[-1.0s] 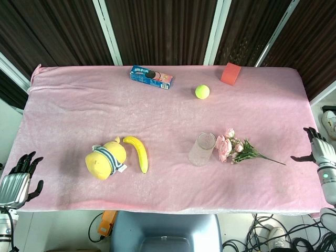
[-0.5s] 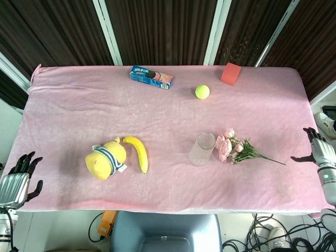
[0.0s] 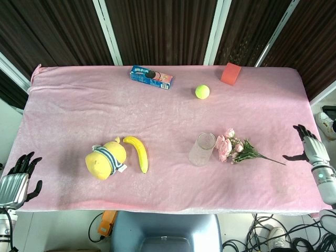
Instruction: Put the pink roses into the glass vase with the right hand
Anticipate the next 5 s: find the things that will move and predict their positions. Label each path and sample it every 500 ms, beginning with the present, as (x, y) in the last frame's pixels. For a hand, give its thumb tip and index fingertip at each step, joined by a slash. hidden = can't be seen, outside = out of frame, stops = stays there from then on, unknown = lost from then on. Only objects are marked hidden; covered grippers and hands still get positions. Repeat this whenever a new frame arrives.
pink rose bouquet: (238, 149) (238, 149) (238, 149) (240, 146) (245, 140) (249, 129) (248, 116) (223, 109) (195, 101) (181, 98) (176, 102)
left robot hand: (40, 181)/(41, 158) (41, 182)/(43, 159) (43, 182)/(44, 159) (42, 182)/(44, 159) (41, 182)/(42, 159) (41, 182)/(42, 159) (41, 182)/(42, 159) (40, 181)/(40, 158) (36, 179)/(36, 157) stops
right robot hand: (283, 156)/(293, 126) (259, 153)/(264, 121) (240, 158)/(240, 124) (232, 155)/(232, 126) (233, 145)/(237, 123) (236, 130)/(244, 110) (234, 116)/(246, 93) (210, 111)/(220, 86) (182, 103)/(191, 78) (169, 100)/(177, 75) (164, 105)/(171, 80)

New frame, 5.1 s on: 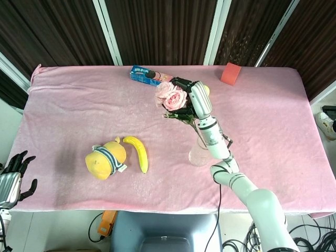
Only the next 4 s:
pink rose bouquet: (176, 103) (185, 112) (190, 120) (192, 128) (202, 131) (206, 135) (210, 139) (213, 140) (213, 140)
left robot hand: (36, 180)/(35, 157) (36, 180)/(36, 157) (36, 180)/(36, 157) (35, 179)/(35, 156) (36, 179)/(35, 156) (36, 179)/(35, 156) (37, 179)/(36, 157) (40, 180)/(40, 157) (43, 180)/(44, 157)
right robot hand: (163, 106)/(170, 81) (173, 114)/(178, 91) (177, 122)/(183, 99) (186, 131)/(181, 107) (198, 140)/(193, 97) (206, 149)/(203, 107) (217, 155)/(218, 114) (240, 152)/(250, 116) (263, 169)/(266, 134)

